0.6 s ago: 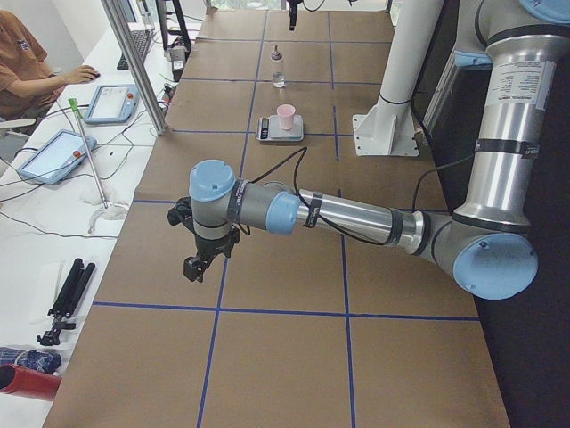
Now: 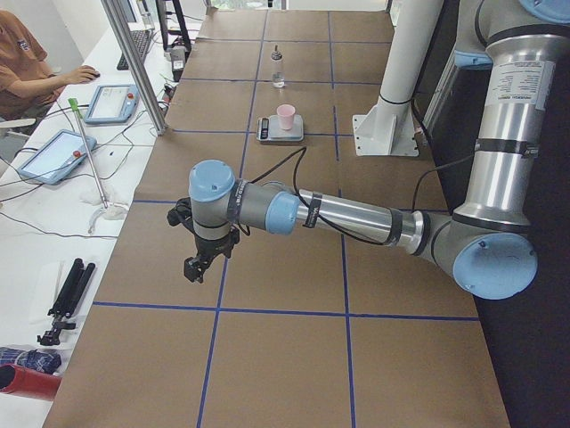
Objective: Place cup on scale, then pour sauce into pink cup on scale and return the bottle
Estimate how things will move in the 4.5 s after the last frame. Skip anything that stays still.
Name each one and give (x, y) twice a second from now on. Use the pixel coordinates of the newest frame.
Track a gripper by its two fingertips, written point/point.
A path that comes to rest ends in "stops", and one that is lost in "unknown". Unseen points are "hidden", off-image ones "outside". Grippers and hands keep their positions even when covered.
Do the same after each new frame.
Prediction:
robot's left gripper: (201, 280)/(226, 258) (220, 301)/(243, 276) (242, 330)/(260, 300) (245, 334)/(263, 304) (243, 335)/(261, 305) (241, 335)/(258, 303) (236, 323)/(250, 291) (234, 318)/(249, 286) stops
robot's right gripper: (270, 4)/outside (268, 4)/outside (277, 9)/(275, 1) (282, 7)/outside (284, 6)/outside (286, 3)/outside stops

